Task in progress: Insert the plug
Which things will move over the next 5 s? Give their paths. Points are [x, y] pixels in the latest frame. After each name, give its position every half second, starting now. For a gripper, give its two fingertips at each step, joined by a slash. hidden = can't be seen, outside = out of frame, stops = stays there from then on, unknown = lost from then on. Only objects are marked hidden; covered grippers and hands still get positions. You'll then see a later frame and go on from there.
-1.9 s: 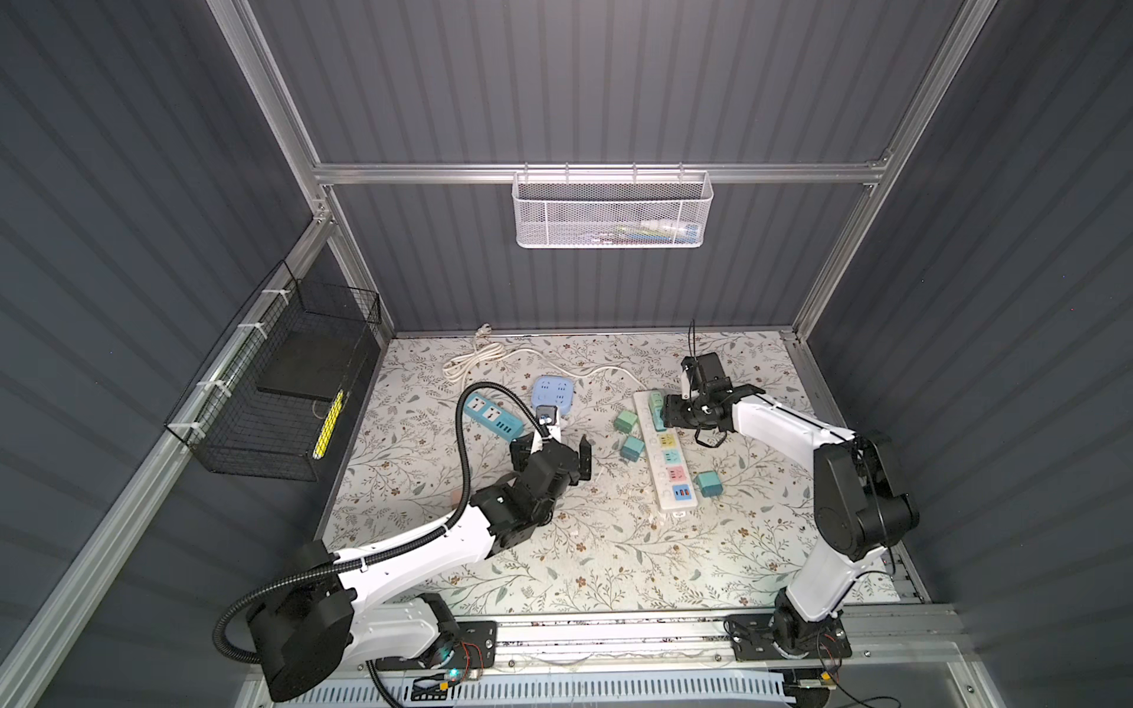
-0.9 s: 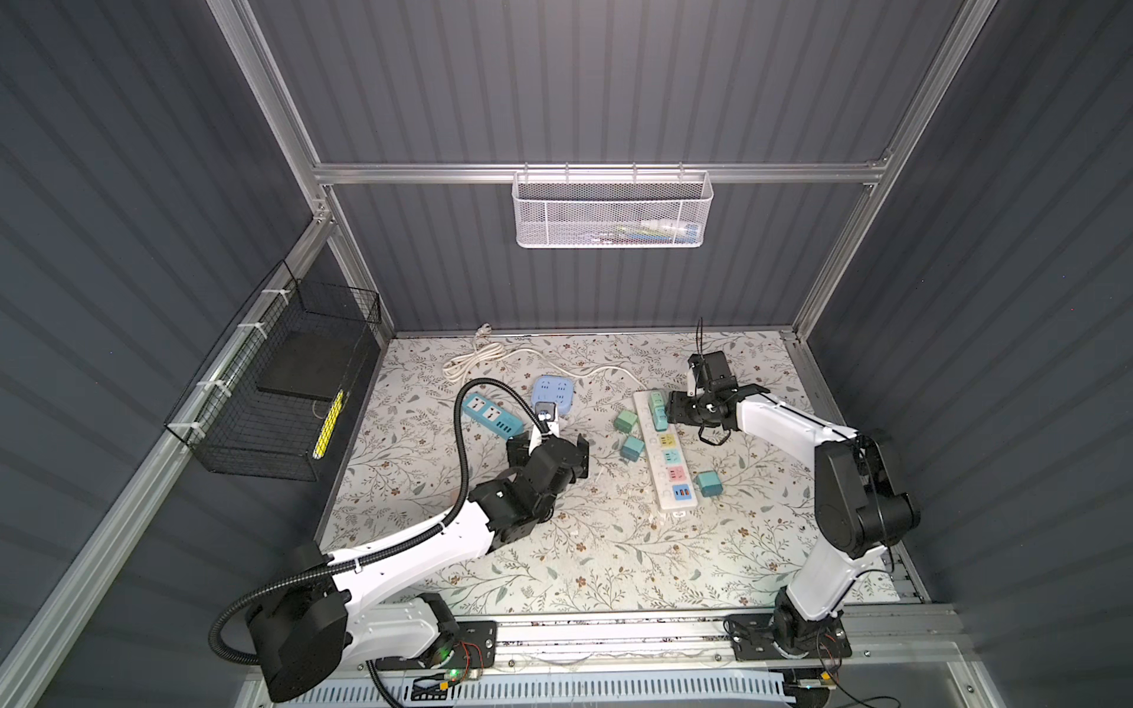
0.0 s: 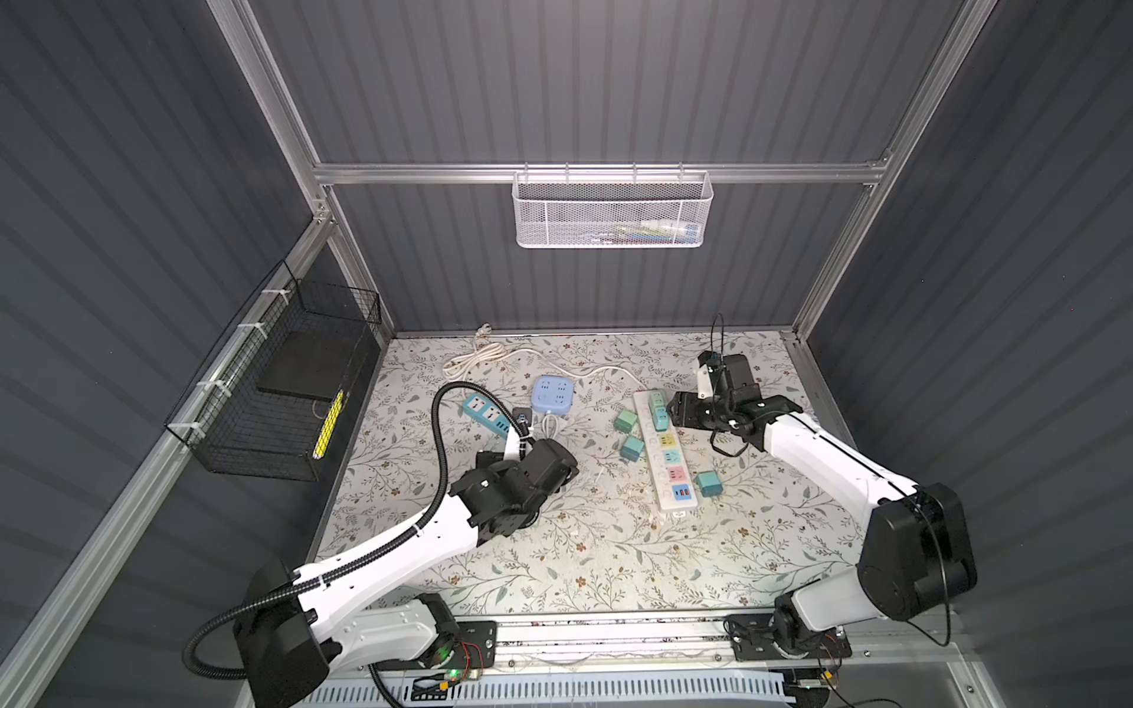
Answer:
robot's left gripper: [493, 455]/[544, 456] [495, 510]/[540, 512] [514, 519]/[557, 521] [532, 524]/[570, 524] [559, 511]/[596, 512] [530, 500]/[567, 502] [535, 509]/[560, 511] [533, 507]/[554, 508] [536, 504]/[555, 506] [573, 467]/[590, 475] [614, 447]/[630, 460]
robot's right gripper: [667, 409]/[693, 412] [670, 422]/[696, 425] [668, 424]/[696, 427] [668, 424]/[696, 427] [668, 423]/[697, 426] [672, 424]/[698, 427] [670, 424]/[694, 426] [669, 425]/[692, 427] [669, 427]/[693, 429] [666, 432]/[688, 433] [651, 434]/[664, 435]

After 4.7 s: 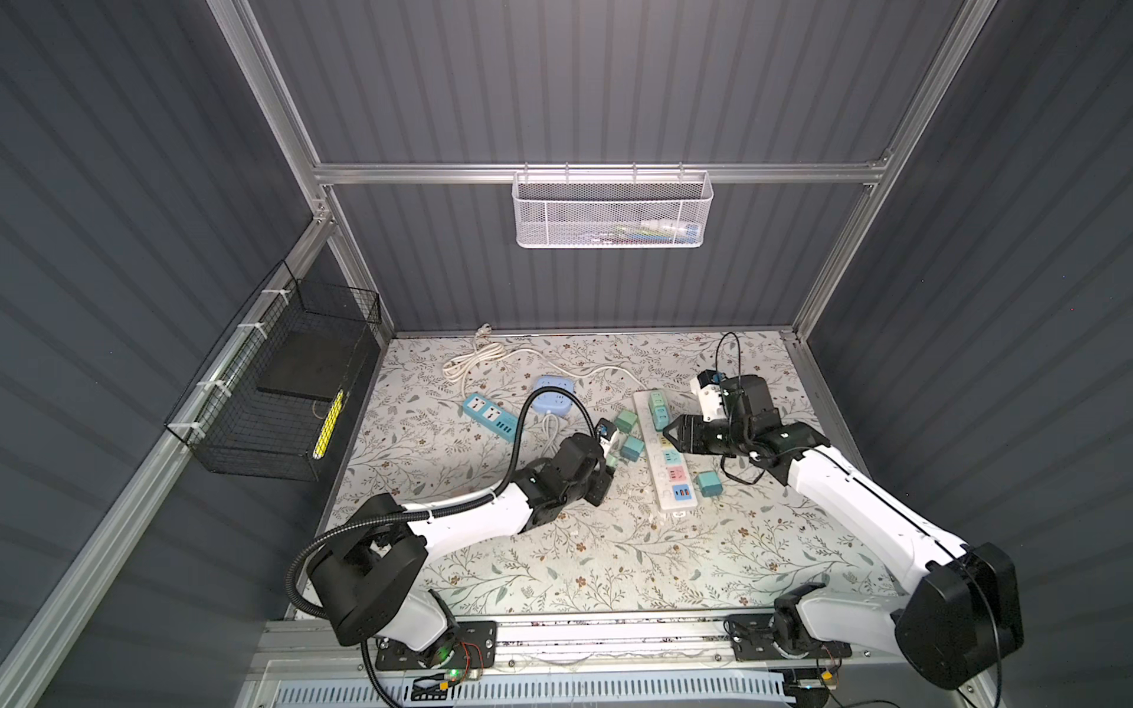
green plug adapter: [612, 455] [628, 448] [630, 448] [630, 448] [643, 439] [673, 435] hidden hidden hidden hidden hidden
robot's left gripper: [595, 459]/[611, 470] [620, 446]/[635, 459] [624, 449]/[638, 463] [622, 450]/[638, 465] [583, 439]/[619, 459] [534, 461]/[574, 460] [529, 466]/[570, 462] [530, 464]/[572, 461] [525, 466]/[567, 464] stops
robot's right gripper: [663, 433]/[683, 434] [640, 442]/[654, 442] [624, 452]/[637, 452] [625, 451]/[633, 450] [641, 439]/[651, 437] [673, 427]/[685, 426] [668, 431]/[680, 430] [664, 429]/[675, 428] [660, 434]/[672, 432] [657, 433]/[669, 432] [648, 418]/[677, 415]

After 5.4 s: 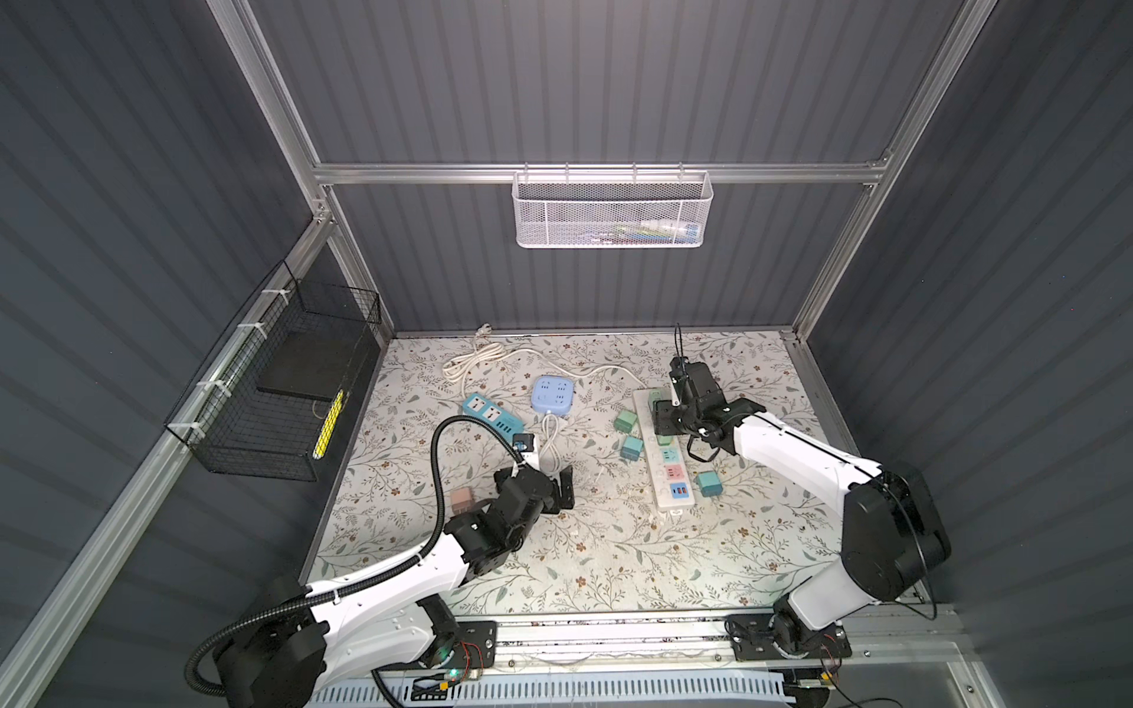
robot's left gripper: [526, 467]/[571, 469] [523, 469]/[569, 471] [520, 469]/[565, 471] [516, 472]/[561, 473] [511, 474]/[557, 475] [511, 467]/[558, 466] [504, 468]/[551, 467] [481, 479]/[529, 471] [469, 488]/[517, 476] stops
robot's right gripper: [653, 415]/[681, 413] [657, 432]/[682, 432] [663, 423]/[688, 425] [663, 423]/[690, 427] [699, 468]/[727, 478] [699, 486]/[724, 492] [703, 479]/[721, 483] [649, 467]/[669, 466] [584, 492]/[602, 488] [586, 500]/[606, 497] [578, 507]/[608, 506]

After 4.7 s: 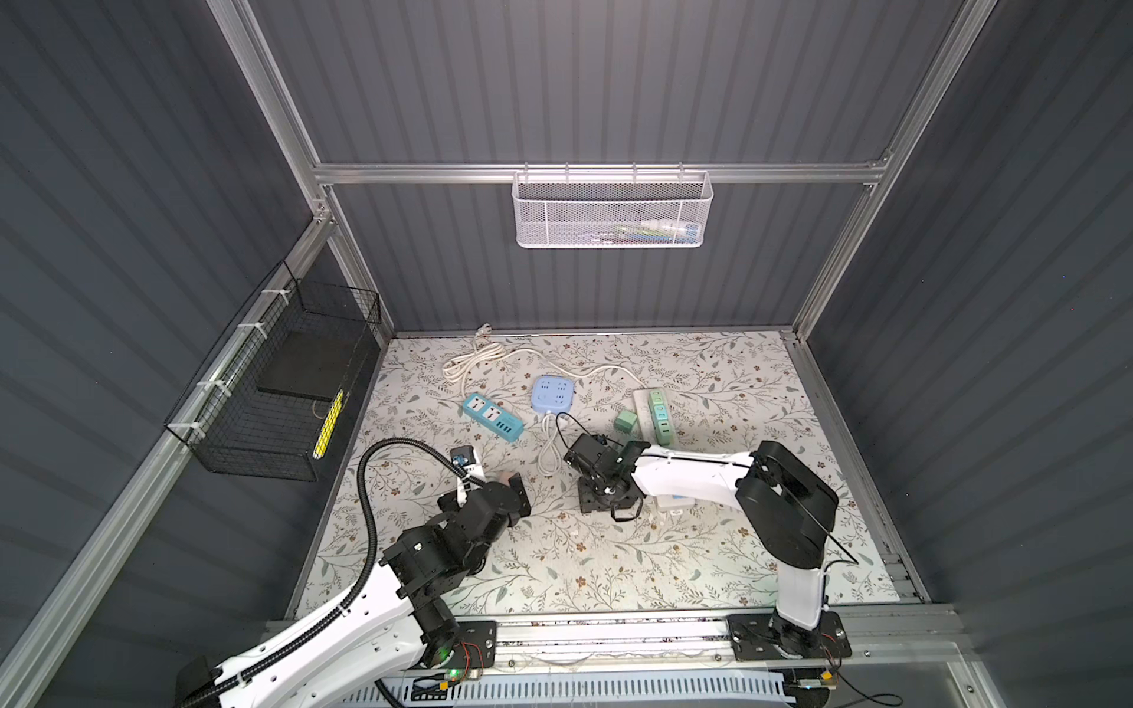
teal plug adapter: hidden hidden [589, 492] [589, 492] hidden hidden hidden [637, 471] [638, 470] [648, 466] [674, 458]
robot's left gripper: [470, 488]/[519, 477] [472, 484]/[521, 473] [486, 482]/[534, 476] [549, 472]/[587, 485] [577, 486]/[601, 501] [580, 493]/[597, 504] [594, 482]/[609, 493] [631, 468]/[644, 484] [634, 469]/[646, 485] [631, 465]/[648, 485] [563, 450]/[603, 466]
robot's right gripper: [584, 502]/[609, 499] [565, 510]/[597, 511] [580, 486]/[613, 488] [651, 471]/[687, 474] [681, 464]/[715, 468] [681, 471]/[714, 474] [681, 471]/[709, 473] [652, 468]/[666, 466] [636, 471]/[647, 469] [635, 470]/[643, 469] [674, 457]/[686, 456]

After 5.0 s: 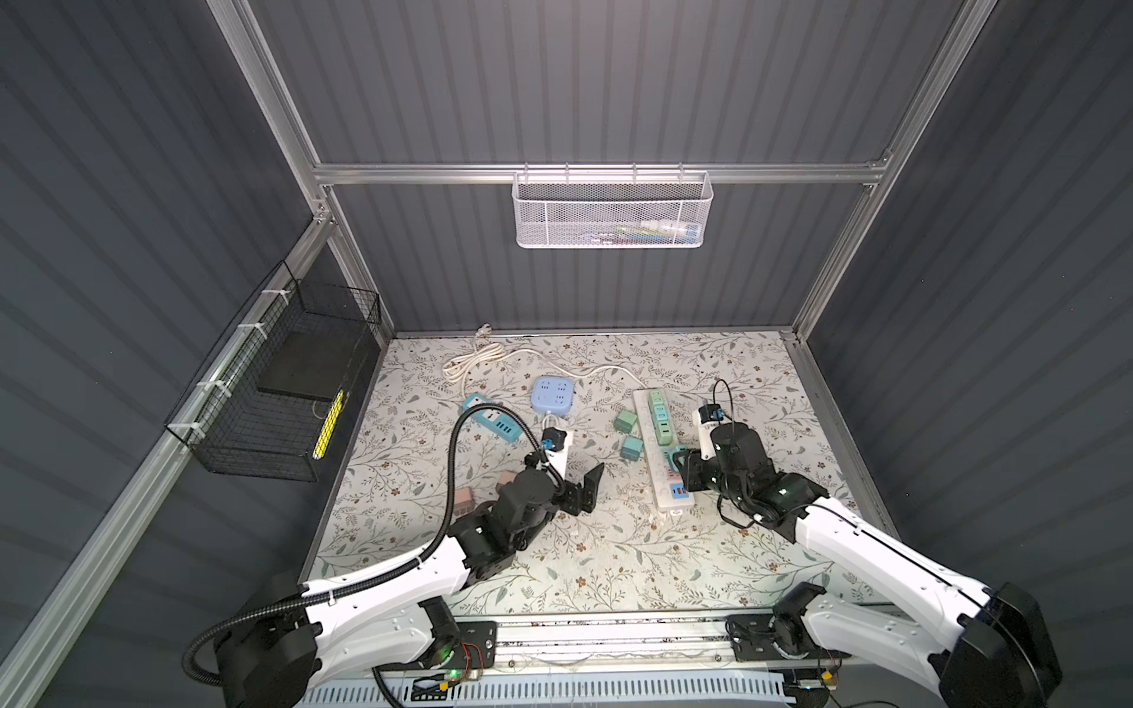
robot's left gripper: [563, 450]/[603, 466] [533, 459]/[578, 465] [530, 458]/[577, 465] [529, 457]/[576, 464] [524, 459]/[570, 466] [518, 461]/[565, 468] [521, 463]/[569, 471] [534, 457]/[581, 465] [566, 440]/[609, 450] [606, 440]/[640, 451] [611, 443]/[640, 451]
robot's right gripper: [674, 457]/[686, 456] [670, 457]/[681, 455] [666, 448]/[678, 447] [665, 447]/[676, 446] [659, 445]/[670, 444] [653, 444]/[679, 442] [664, 427]/[689, 427] [665, 439]/[690, 440] [677, 429]/[705, 430] [682, 441]/[712, 443] [686, 444]/[717, 446]

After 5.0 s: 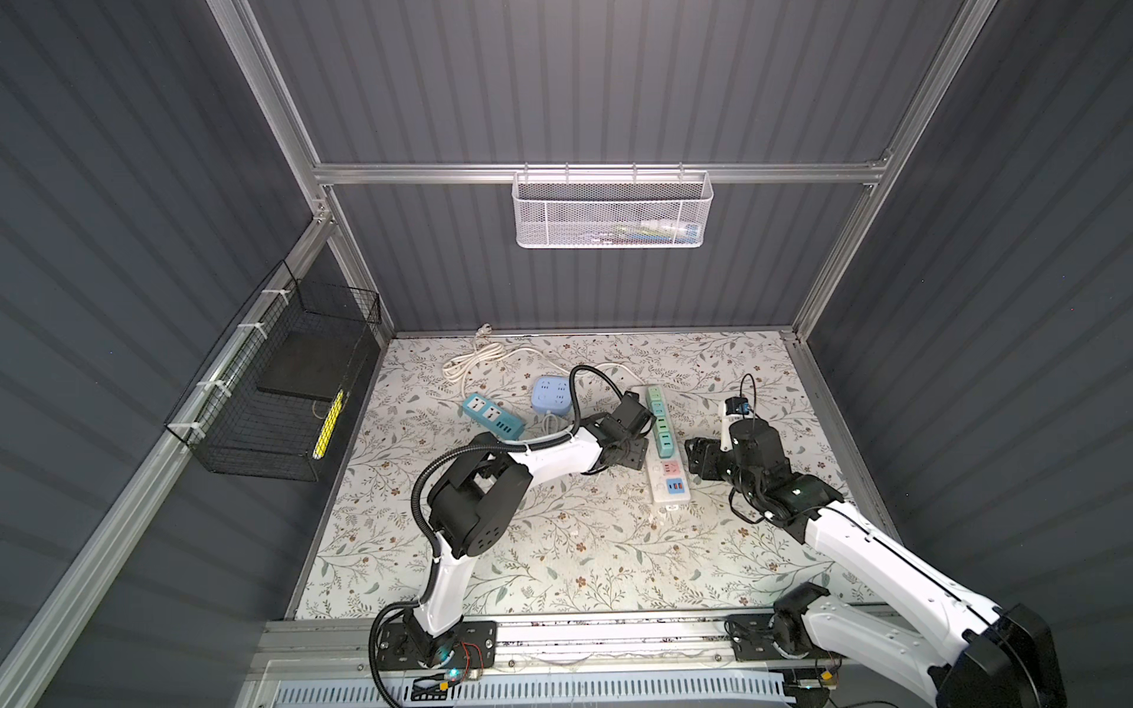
robot's left gripper: [611, 443]/[640, 451] [616, 434]/[644, 441] [614, 437]/[641, 444] [616, 444]/[642, 451] [616, 444]/[637, 450] [598, 460]/[614, 466] [573, 489]/[600, 500] [577, 473]/[605, 484] [578, 474]/[602, 485] [586, 475]/[603, 484] [625, 459]/[640, 473]
robot's right gripper: [686, 444]/[717, 446] [685, 444]/[717, 446] [684, 445]/[717, 447] [683, 446]/[717, 448] [684, 446]/[717, 449] [684, 447]/[717, 450] [684, 450]/[718, 453] [684, 449]/[718, 451] [684, 449]/[718, 452] [681, 451]/[713, 453] [663, 452]/[682, 452]

